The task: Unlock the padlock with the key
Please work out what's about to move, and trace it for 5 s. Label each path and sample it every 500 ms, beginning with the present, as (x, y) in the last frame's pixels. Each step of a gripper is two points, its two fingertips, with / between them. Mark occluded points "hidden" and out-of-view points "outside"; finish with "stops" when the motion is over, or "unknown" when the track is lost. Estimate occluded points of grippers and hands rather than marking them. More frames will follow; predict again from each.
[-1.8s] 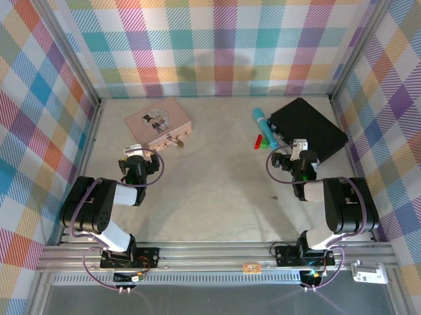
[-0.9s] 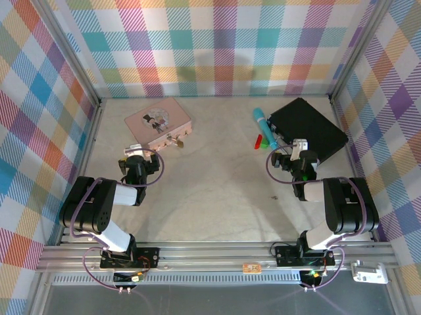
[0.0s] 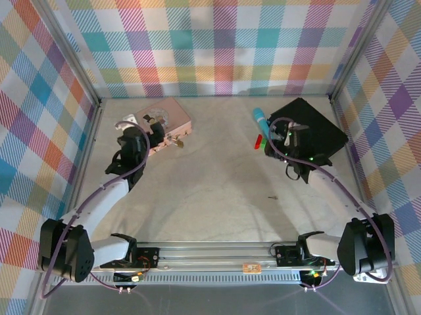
small metal key: (274, 198) (274, 198) hidden hidden hidden hidden (237, 162) stops
robot's left gripper: (132, 133)/(155, 124) (176, 156)/(197, 148) (187, 158)/(208, 150) (187, 158)/(207, 150) (191, 157)/(210, 148) (209, 164)/(221, 151) (232, 168)/(235, 153) (242, 166)/(242, 157) (242, 165)/(242, 159) (240, 169)/(240, 164) (237, 172)/(237, 164)
robot's right gripper: (269, 146)/(286, 149) (277, 188)/(286, 190) (275, 196)/(282, 198) (274, 199)/(278, 200) (274, 196)/(274, 196) (256, 174)/(256, 175) (242, 164)/(242, 164) (238, 164)/(238, 164) (238, 165)/(238, 165) (238, 164)/(238, 164) (238, 167)/(238, 167)

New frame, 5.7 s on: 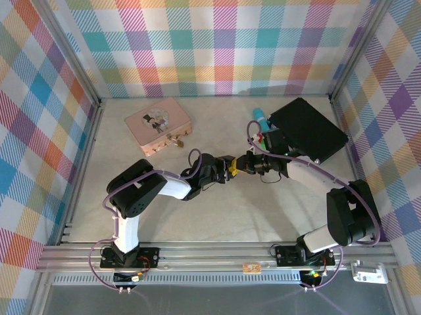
robot's left gripper: (238, 166)/(238, 161) (238, 165)/(237, 159) (239, 166)/(238, 157) (238, 166)/(237, 158) (238, 162)/(237, 159) (237, 160)/(237, 160) (230, 153)/(230, 153) (231, 148)/(231, 147) stops
robot's right gripper: (234, 167)/(234, 167) (234, 168)/(234, 168) (234, 167)/(234, 167) (233, 167)/(233, 167) (234, 168)/(234, 168) (234, 168)/(234, 169) (232, 160)/(238, 162) (231, 159)/(234, 161) (229, 155)/(231, 157) stops

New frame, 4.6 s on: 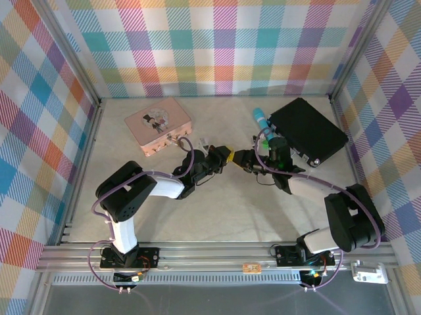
small metal key: (230, 157) (230, 157) (229, 158) (230, 158) (230, 157) (232, 156) (236, 154) (237, 150) stops
robot's left gripper: (232, 150)/(232, 149) (232, 150)/(232, 150) (229, 155)/(231, 145) (224, 152)/(226, 143) (229, 153)/(231, 148) (231, 151)/(232, 150) (233, 151)/(233, 151) (234, 144)/(234, 144) stops
robot's right gripper: (229, 158)/(231, 159) (229, 158)/(229, 158) (231, 160)/(231, 160) (235, 159)/(235, 159) (234, 159)/(234, 159) (235, 156)/(235, 156) (237, 154)/(241, 153) (241, 151)/(244, 152) (238, 149)/(240, 149) stops

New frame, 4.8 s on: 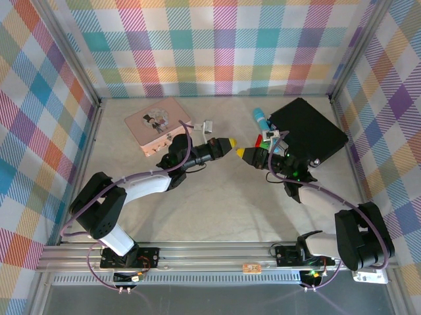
small metal key: (236, 148) (236, 149) (235, 151) (235, 154) (236, 157) stops
robot's left gripper: (236, 142)/(236, 142) (236, 145)/(236, 145) (231, 147)/(235, 145) (182, 149)/(192, 143) (170, 153)/(182, 147) (172, 151)/(184, 144) (172, 149)/(178, 145) (170, 150)/(181, 145) (171, 148)/(175, 146) (164, 161)/(175, 158) (169, 158)/(181, 153)
robot's right gripper: (237, 151)/(239, 151) (237, 151)/(238, 151) (237, 152)/(237, 152) (238, 157)/(238, 157) (239, 162)/(239, 162) stops

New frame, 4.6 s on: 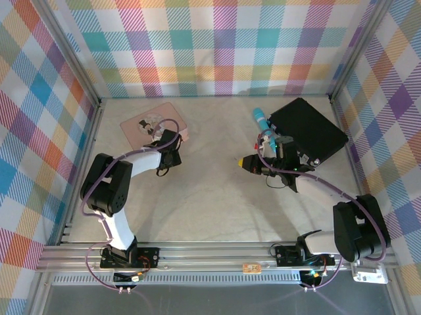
small metal key: (236, 159) (236, 159) (236, 159) (236, 159) (236, 159) (233, 157) (218, 167) (212, 167) (209, 162) (208, 159) (208, 157)
brass padlock: hidden hidden hidden hidden hidden (185, 159) (197, 151) (202, 150) stops
pink case with cartoon lid: (155, 130) (155, 130) (155, 130) (155, 130) (156, 131) (162, 136) (175, 130) (180, 127) stops
robot's left gripper: (163, 162)/(174, 159) (170, 155)/(182, 150) (168, 153)/(178, 148) (168, 153)/(172, 150) (170, 152)/(173, 150) (185, 157)/(186, 155) (201, 148)/(202, 146) (204, 147)/(205, 145) stops
robot's right gripper: (239, 163)/(240, 163) (239, 163)/(239, 163) (240, 162)/(240, 162) (240, 162)/(240, 162) (240, 163)/(240, 163) (237, 160)/(237, 160) (219, 171)/(219, 172) (212, 164)/(212, 164) (210, 161)/(211, 161) stops

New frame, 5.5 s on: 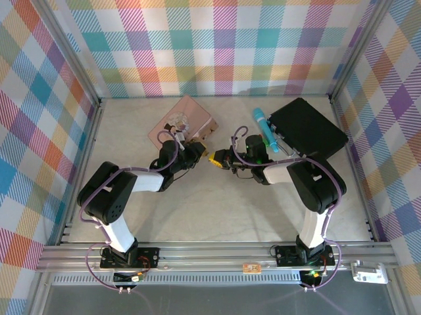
small metal key: (208, 156) (206, 154) (205, 155) (206, 152) (206, 149) (207, 147) (205, 149) (209, 153) (213, 153) (211, 158) (210, 161)
brass padlock: (203, 152) (204, 152) (203, 152) (203, 148) (203, 145) (202, 142) (201, 145) (203, 153) (207, 157) stops
pink case with cartoon lid: (183, 128) (185, 128) (184, 128) (184, 127) (184, 126) (183, 124) (183, 124) (187, 128) (192, 131) stops
robot's left gripper: (206, 148)/(207, 147) (207, 149)/(208, 147) (205, 150)/(206, 148) (204, 150)/(205, 148) (205, 145)/(206, 144) (206, 140)/(206, 139) (204, 144)/(204, 143) (204, 150)/(205, 149) (208, 156)/(209, 154) stops
robot's right gripper: (210, 158)/(210, 158) (209, 157)/(209, 157) (208, 156)/(208, 157) (208, 156)/(208, 156) (209, 152)/(209, 152) (209, 147)/(209, 148) (208, 151)/(208, 152) (209, 154)/(209, 159) (216, 153)/(218, 158) (211, 162)/(213, 165) (212, 161)/(212, 161)

